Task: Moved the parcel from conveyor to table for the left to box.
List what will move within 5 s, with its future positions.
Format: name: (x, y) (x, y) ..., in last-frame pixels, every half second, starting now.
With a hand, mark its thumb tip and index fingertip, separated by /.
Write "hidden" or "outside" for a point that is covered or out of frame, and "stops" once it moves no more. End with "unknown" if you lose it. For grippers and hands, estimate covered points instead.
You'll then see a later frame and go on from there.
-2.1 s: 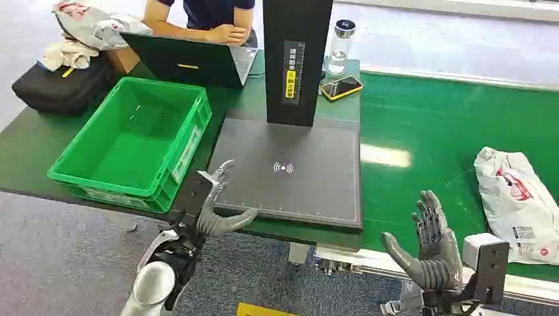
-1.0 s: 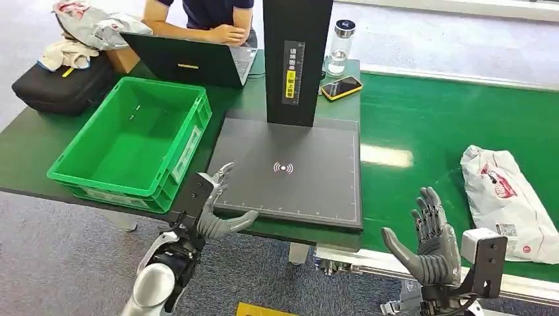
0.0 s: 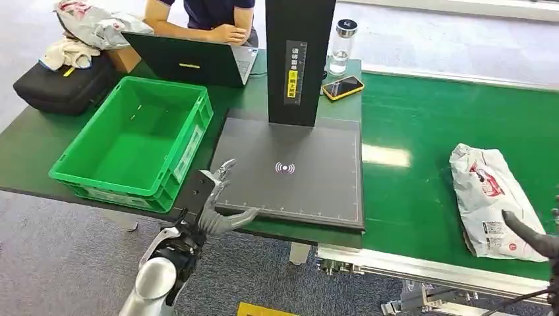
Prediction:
white plastic parcel with red print: (495, 203) (489, 202) (480, 199) (477, 199) (470, 198) (464, 197) (457, 195) (450, 194) (443, 193) (435, 192) (428, 191)
right robot hand: (505, 213)/(558, 177) (532, 214)/(558, 182) (531, 220)/(558, 184) (545, 221)/(558, 188) (540, 212)/(558, 179) (458, 199)/(479, 156) (439, 197)/(461, 154) (440, 198)/(463, 158) (441, 199)/(466, 162) (438, 213)/(457, 175) (434, 227)/(448, 188)

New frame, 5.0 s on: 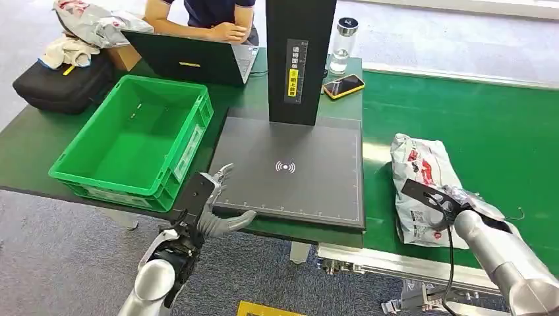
white plastic parcel with red print: (428, 191) (421, 190) (419, 188) (413, 165) (419, 140) (440, 116) (421, 114) (362, 139) (331, 160) (330, 160) (322, 156)
left robot hand: (253, 213)/(232, 165) (253, 212)/(231, 163) (252, 211)/(231, 161) (247, 211)/(223, 161) (245, 208)/(220, 158) (249, 205)/(226, 155) (258, 206)/(236, 154) (268, 210)/(249, 154) (276, 214)/(260, 157) stops
right robot hand: (434, 227)/(448, 188) (427, 231)/(439, 192) (428, 216)/(440, 187) (423, 187)/(436, 159) (429, 156)/(447, 134) (452, 133)/(477, 118) (439, 132)/(465, 116) (383, 149)/(401, 130) (349, 163)/(363, 143) (344, 162)/(358, 143) (336, 154)/(350, 138)
human hand on the left: (238, 24)/(246, 29) (238, 24)/(246, 29) (238, 24)/(246, 29) (239, 24)/(247, 29) (239, 24)/(247, 29) (239, 24)/(247, 29) (239, 24)/(247, 29) (239, 24)/(247, 29) (236, 22)/(244, 27) (229, 17)/(236, 23) (226, 14)/(233, 20)

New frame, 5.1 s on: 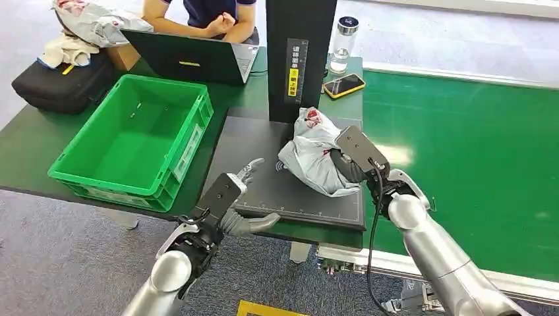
white plastic parcel with red print: (320, 155) (307, 162) (306, 170) (304, 179) (307, 180) (311, 185) stops
left robot hand: (278, 216)/(263, 160) (288, 214)/(275, 156) (290, 217)/(278, 159) (290, 219)/(281, 160) (289, 219)/(279, 160) (281, 218)/(266, 161) (271, 216)/(253, 160) (266, 204)/(245, 148) (280, 181)/(256, 119) (306, 166)/(298, 119) (326, 200)/(334, 158)
right robot hand: (334, 153)/(348, 136) (318, 160)/(333, 139) (311, 174)/(327, 143) (305, 188)/(317, 137) (317, 180)/(336, 129) (384, 181)/(436, 128) (431, 222)/(490, 171) (429, 232)/(474, 184) (428, 224)/(470, 179) (419, 215)/(457, 171) (408, 209)/(444, 166)
human hand on the left: (225, 14)/(233, 20) (228, 19)/(234, 25) (228, 21)/(232, 26) (230, 23)/(234, 28) (232, 27)/(236, 31) (229, 34)/(236, 40) stops
human hand on the right: outside (232, 17)/(235, 23) (230, 17)/(233, 23) (236, 20)/(238, 27) (240, 17)/(243, 24) (234, 2)/(238, 8) outside outside outside outside outside

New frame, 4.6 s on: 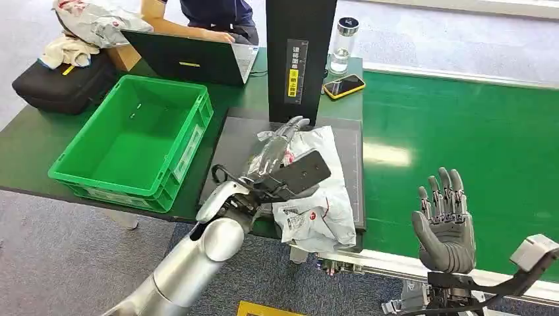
white plastic parcel with red print: (309, 186) (309, 186) (309, 186) (309, 186) (309, 186) (309, 186) (308, 186) (307, 188) (305, 194) (300, 198) (300, 197)
left robot hand: (311, 164)/(307, 120) (329, 208)/(340, 168) (335, 219)/(350, 179) (335, 224)/(352, 184) (332, 230)/(349, 190) (330, 232)/(346, 193) (328, 234)/(344, 195) (327, 235)/(342, 198) (326, 235)/(338, 212) (326, 233)/(336, 216) (326, 230)/(335, 214)
right robot hand: (417, 214)/(454, 170) (406, 207)/(442, 165) (399, 206)/(435, 165) (397, 207)/(432, 166) (404, 208)/(439, 182) (410, 216)/(445, 203) (412, 225)/(445, 218) (411, 226)/(441, 218) (416, 225)/(447, 215) (419, 224)/(450, 211) (420, 223)/(452, 210)

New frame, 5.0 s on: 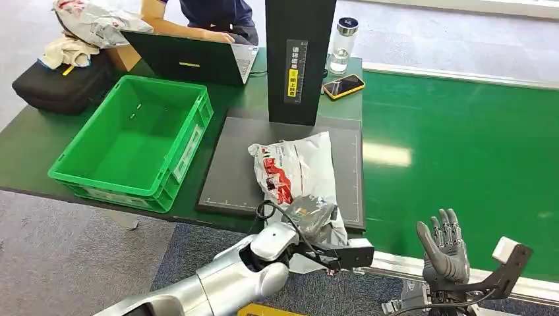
white plastic parcel with red print: (300, 197) (307, 184) (268, 167) (229, 151) (198, 136) (171, 105) (157, 87) (142, 84) (117, 87) (136, 121) (153, 132)
left robot hand: (326, 230)/(335, 214) (327, 169)/(323, 152) (271, 141)/(266, 124) (216, 113)/(209, 97) (180, 94)/(170, 79) (148, 60)/(136, 46) (131, 39)/(117, 26) (116, 32)/(102, 19) (93, 38)/(79, 20) (78, 41)/(48, 17) (88, 43)/(52, 15)
right robot hand: (420, 223)/(452, 210) (421, 225)/(452, 211) (426, 228)/(458, 215) (432, 232)/(465, 218) (435, 233)/(468, 219) (435, 230)/(467, 216) (434, 229)/(466, 215) (433, 228)/(464, 214) (429, 227)/(461, 212) stops

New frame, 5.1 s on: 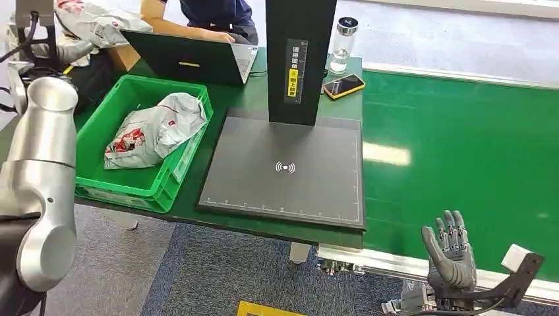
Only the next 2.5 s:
left robot hand: (92, 44)/(54, 15) (100, 57)/(72, 23) (179, 138)/(132, 93) (190, 177)/(147, 137) (196, 187)/(154, 142) (214, 181)/(177, 134)
right robot hand: (425, 229)/(457, 212) (425, 231)/(458, 213) (412, 224)/(458, 197) (379, 208)/(425, 173) (376, 210)/(423, 176) (374, 230)/(419, 195)

